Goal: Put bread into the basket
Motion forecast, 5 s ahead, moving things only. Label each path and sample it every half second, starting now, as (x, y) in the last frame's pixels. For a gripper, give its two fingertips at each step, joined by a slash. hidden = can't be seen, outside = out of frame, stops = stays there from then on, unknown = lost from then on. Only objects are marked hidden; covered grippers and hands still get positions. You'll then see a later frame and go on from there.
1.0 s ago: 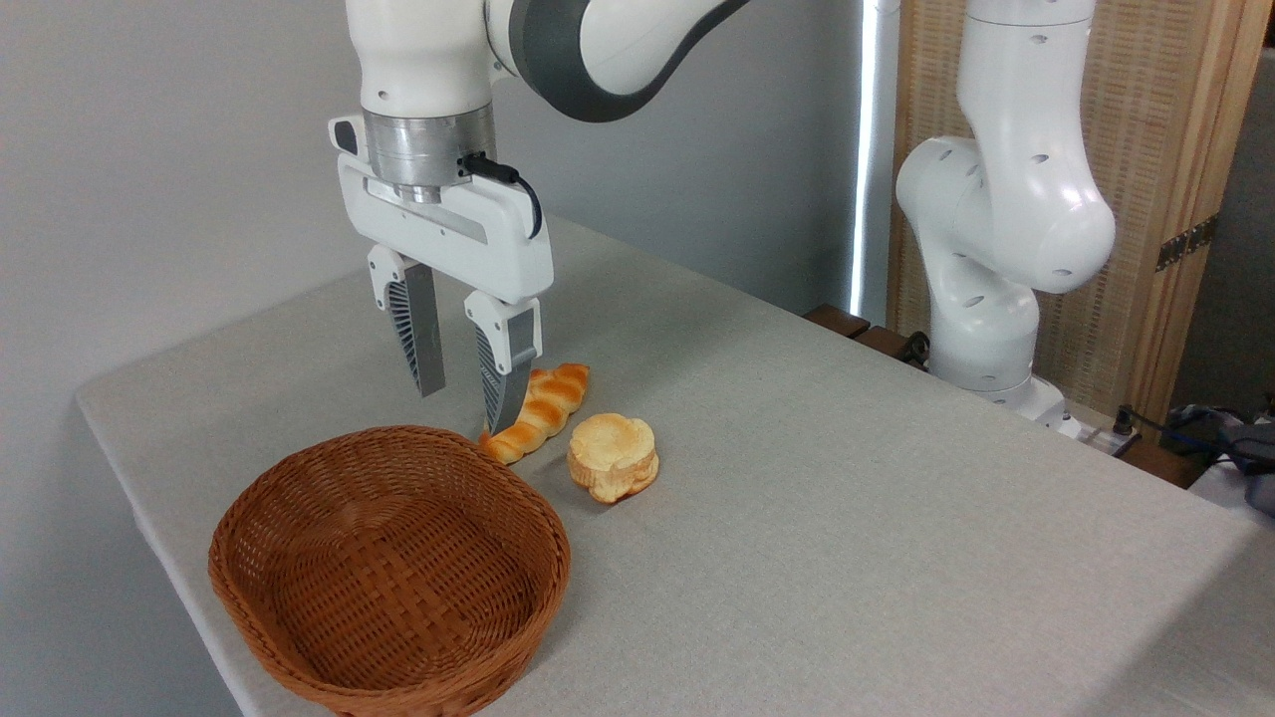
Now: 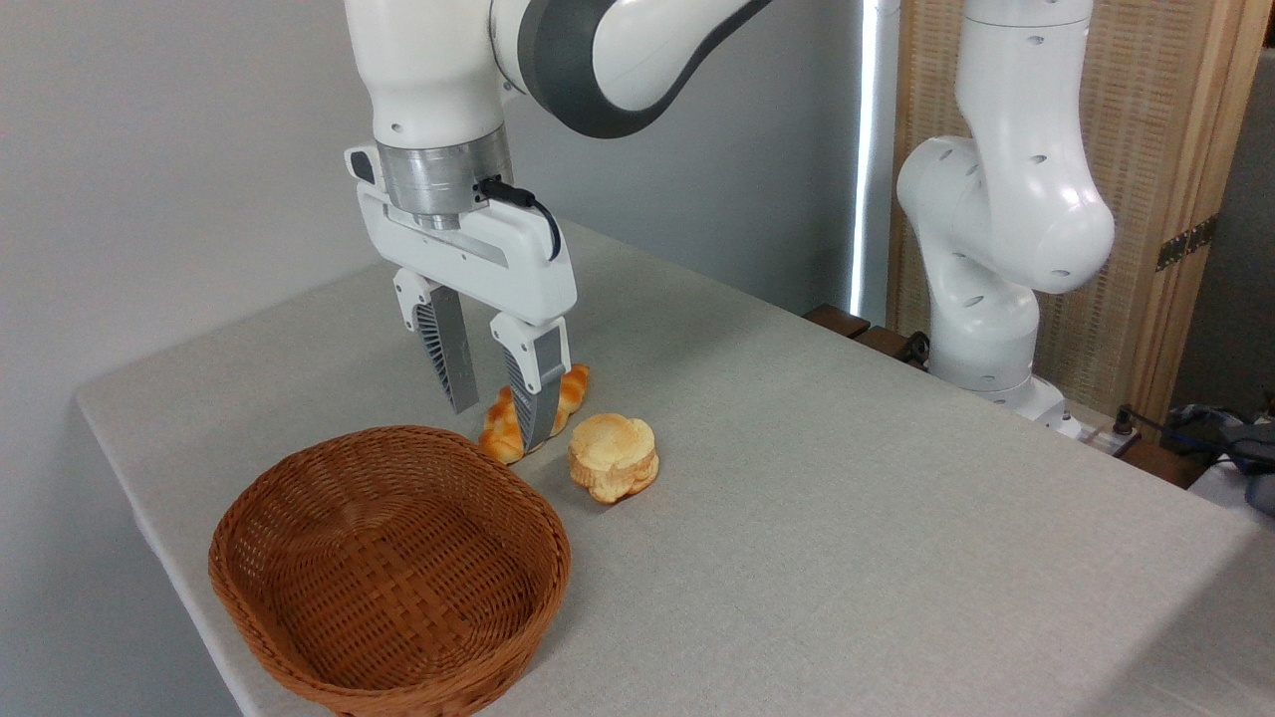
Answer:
round bread bun: (614, 456) (614, 456) (614, 456) (614, 456) (613, 455) (611, 452) (609, 449) (607, 446) (606, 446) (603, 445) (580, 417)
robot gripper: (532, 446)/(462, 408) (560, 458)/(500, 414) (616, 460)/(572, 410) (628, 462)/(598, 412) (635, 470)/(605, 418) (633, 470)/(603, 420) (631, 474)/(601, 425) (627, 472)/(601, 430) (619, 467)/(603, 440) (615, 461)/(601, 438) (591, 429)/(578, 409)

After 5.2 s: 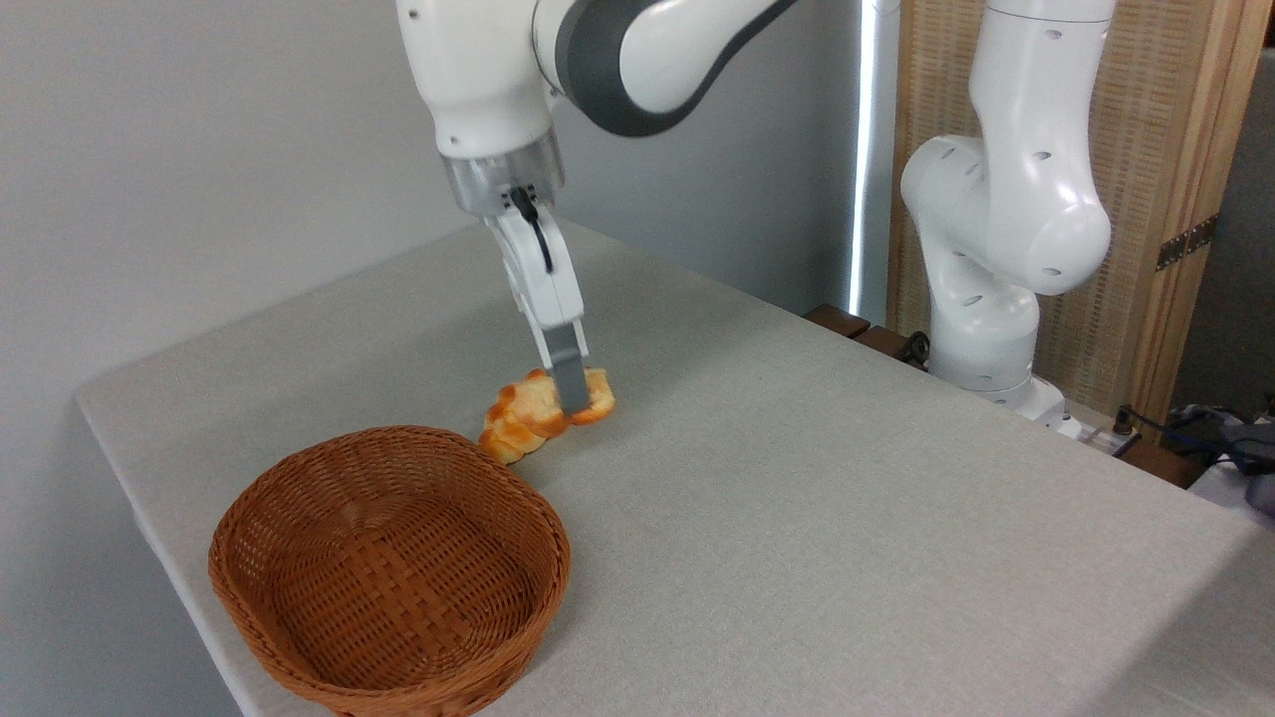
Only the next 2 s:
round bread bun: (566, 398) (488, 433) (433, 507) (384, 591) (416, 604)
robot gripper: (576, 410)/(564, 390) (504, 443)/(486, 420) (477, 505)/(449, 464) (460, 574)/(424, 512) (466, 554)/(418, 492)

